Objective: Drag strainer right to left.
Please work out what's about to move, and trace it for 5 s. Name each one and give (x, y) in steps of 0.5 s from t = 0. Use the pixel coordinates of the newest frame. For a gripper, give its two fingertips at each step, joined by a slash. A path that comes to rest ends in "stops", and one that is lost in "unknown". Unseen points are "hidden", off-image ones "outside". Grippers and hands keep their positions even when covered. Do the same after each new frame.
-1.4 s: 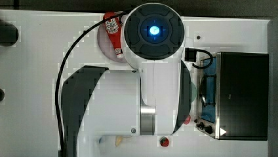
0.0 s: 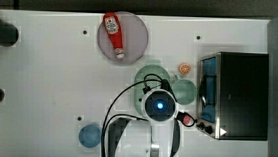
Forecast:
green oval strainer: (152, 91) (152, 91) (152, 91) (150, 91) (146, 90) (131, 95) (114, 99) (106, 98) (94, 93) (75, 93) (69, 95)
gripper: (157, 116)/(148, 96) (153, 103)/(150, 84) (145, 103)/(142, 86) (139, 105)/(137, 88) (131, 100)/(129, 83) (115, 105)/(115, 87) (99, 110)/(98, 92) (92, 105)/(90, 87) (80, 99)/(81, 81) (65, 101)/(66, 84) (55, 103)/(56, 85)

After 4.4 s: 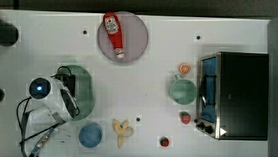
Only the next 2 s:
green oval strainer: (76, 93) (70, 94) (64, 97) stops
gripper: (66, 101)/(67, 83) (57, 103)/(58, 85) (55, 109)/(56, 91) (55, 114)/(53, 92) (95, 104)/(82, 73)

